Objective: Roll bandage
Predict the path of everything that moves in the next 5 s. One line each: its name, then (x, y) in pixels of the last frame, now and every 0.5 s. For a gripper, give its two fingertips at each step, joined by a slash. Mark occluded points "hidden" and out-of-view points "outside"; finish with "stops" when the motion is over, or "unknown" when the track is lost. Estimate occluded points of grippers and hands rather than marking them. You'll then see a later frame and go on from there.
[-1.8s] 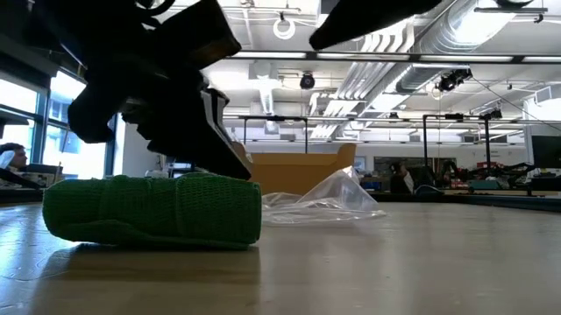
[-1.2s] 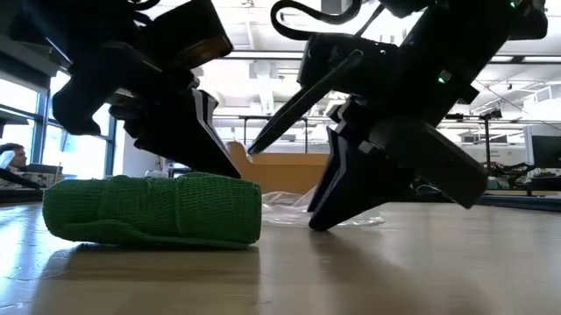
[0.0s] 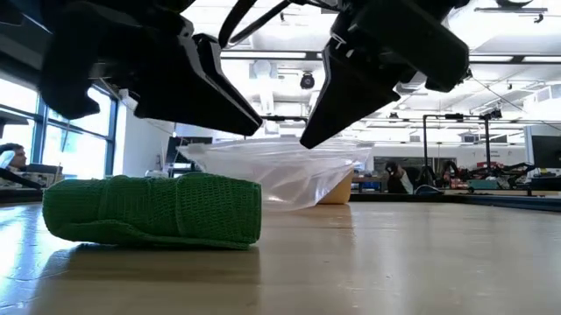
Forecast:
clear plastic zipper bag: (276, 170) (272, 170) (294, 164) (291, 160) (256, 153) (285, 118) (275, 123) (264, 128) (254, 133) (199, 145) (145, 157)
robot's left gripper: (263, 123)/(259, 128) (258, 129)/(256, 135) (250, 146)/(248, 152) (253, 154)/(252, 159) (229, 158)/(229, 158) (254, 93)/(254, 93) (255, 61)/(255, 61) (252, 88)/(258, 89) (230, 113)/(233, 117) (192, 123)/(192, 123) (149, 136)/(149, 136)
robot's right gripper: (306, 143)/(306, 143) (299, 139)/(299, 139) (284, 126)/(284, 126) (271, 115)/(271, 115) (282, 88)/(283, 86) (271, 65)/(268, 48) (306, 109)/(305, 107) (283, 79)/(283, 78) (288, 66)/(288, 66) (247, 31)/(248, 32) (207, 184)/(218, 173)

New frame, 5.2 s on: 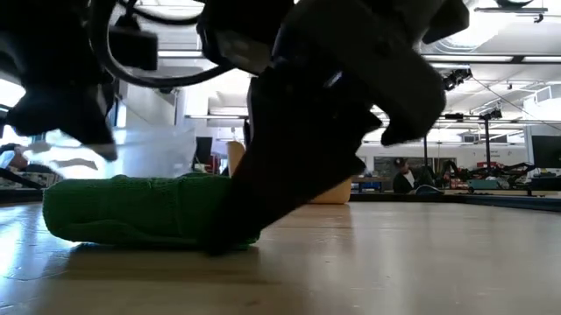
green rolled bandage: (153, 211) (237, 76) (273, 112) (280, 120) (273, 105) (265, 89) (258, 71) (255, 40) (252, 10) (273, 25) (264, 37)
clear plastic zipper bag: (123, 162) (153, 173) (174, 166) (198, 163) (195, 150) (191, 137) (190, 123) (199, 101) (207, 79) (222, 102) (203, 103)
robot's left gripper: (122, 152)/(122, 152) (153, 185)/(153, 185) (199, 150)/(199, 150) (226, 121)/(226, 121) (249, 109)/(249, 109) (267, 99)/(267, 99) (250, 80)/(250, 80) (214, 40)/(214, 40) outside (238, 47)/(238, 47) (240, 38)/(240, 38)
robot's right gripper: (205, 251)/(214, 233) (273, 101)/(274, 102) (307, 127)/(307, 126) (309, 137)/(310, 137) (327, 127)/(330, 128) (284, 105)/(288, 107) (255, 86)/(267, 96) outside/(243, 7) outside outside (274, 8)/(274, 10)

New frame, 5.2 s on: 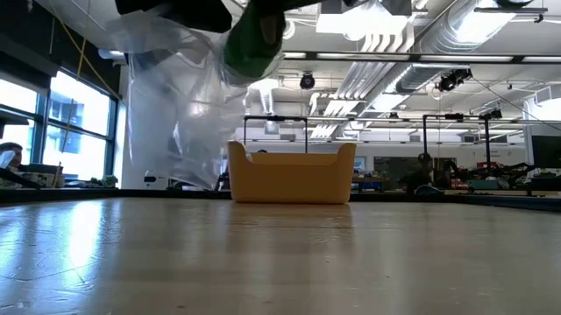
green rolled bandage: (254, 39) (242, 45) (230, 50) (235, 47) (235, 48) (174, 17) (228, 46) (251, 45) (295, 8) (298, 3) (252, 9)
clear plastic zipper bag: (186, 96) (180, 110) (175, 124) (181, 123) (192, 112) (101, 2) (171, 92) (195, 96) (249, 61) (256, 48) (180, 37)
robot's left gripper: (234, 25)/(234, 25) outside (209, 19)/(209, 19) (201, 43)/(201, 43) outside outside outside outside outside outside outside
robot's right gripper: (257, 7)/(257, 8) (230, 23)/(230, 23) outside outside outside (220, 34)/(220, 34) outside outside outside outside (305, 17)/(295, 11)

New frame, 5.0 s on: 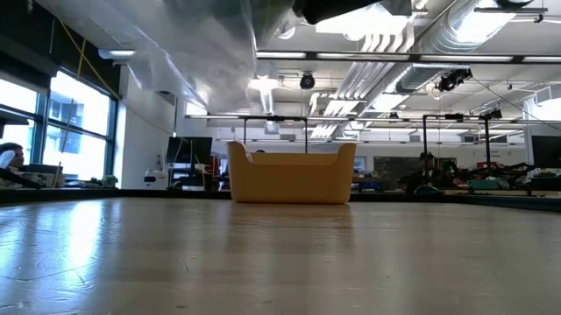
green rolled bandage: (252, 9) hidden hidden (296, 23) (305, 60) (300, 76) (289, 101) (281, 121) (278, 129) (254, 143) (247, 148)
clear plastic zipper bag: (180, 37) (219, 3) (215, 10) (254, 48) (265, 79) (264, 86) (268, 91) (274, 95) (279, 97) (273, 105) (265, 107)
robot's left gripper: outside outside (261, 10)/(261, 9) outside (248, 16)/(247, 3) outside (174, 22)/(166, 9) (214, 40)/(211, 28) (231, 25)/(231, 25) (219, 14)/(219, 14) (216, 15)/(216, 15)
robot's right gripper: (305, 17)/(295, 11) outside outside outside outside outside (321, 11)/(321, 11) (332, 20)/(332, 20) (352, 4)/(352, 4) (387, 21)/(381, 25) outside

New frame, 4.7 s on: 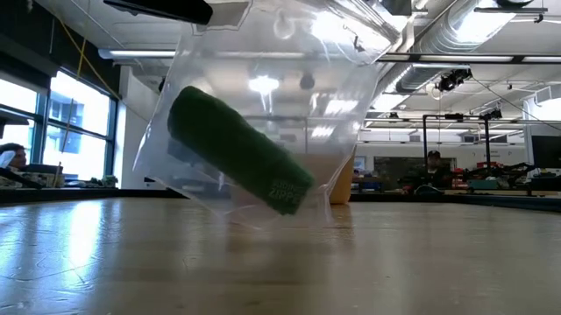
green rolled bandage: (239, 150) (251, 148) (268, 149) (274, 169) (268, 174) (262, 176) (255, 174) (249, 172) (246, 172) (243, 171) (248, 169)
clear plastic zipper bag: (267, 109) (263, 106) (265, 105) (270, 118) (266, 123) (261, 126) (258, 123) (255, 121) (253, 120) (252, 120) (257, 117)
robot's left gripper: (216, 15)/(216, 15) (215, 14)/(215, 14) (220, 14)/(220, 14) (224, 49)/(224, 49) (212, 39)/(212, 39) (208, 37)/(208, 37) (184, 18)/(177, 7) outside outside outside outside
robot's right gripper: outside outside/(317, 9) (313, 40)/(313, 40) outside outside/(234, 14) (220, 29)/(225, 41) (228, 25)/(228, 25) (226, 21)/(226, 21) (224, 17)/(224, 17) stops

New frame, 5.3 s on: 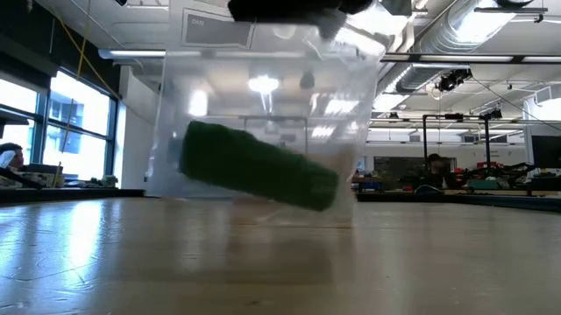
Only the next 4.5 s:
green rolled bandage: (258, 166) (249, 173) (254, 166) (252, 176) (250, 179) (229, 191) (222, 194) (226, 197) (246, 151) (273, 93)
clear plastic zipper bag: (263, 112) (257, 115) (262, 109) (258, 114) (248, 114) (235, 122) (233, 121) (240, 121) (265, 98) (288, 63)
robot's left gripper: outside outside outside outside outside outside outside outside (161, 4)/outside (118, 14)/(112, 2)
robot's right gripper: (229, 13)/(230, 15) outside outside outside (296, 24)/(296, 26) (362, 42)/(360, 43) outside outside/(262, 28) (269, 25)/(269, 25) (304, 56)/(304, 56)

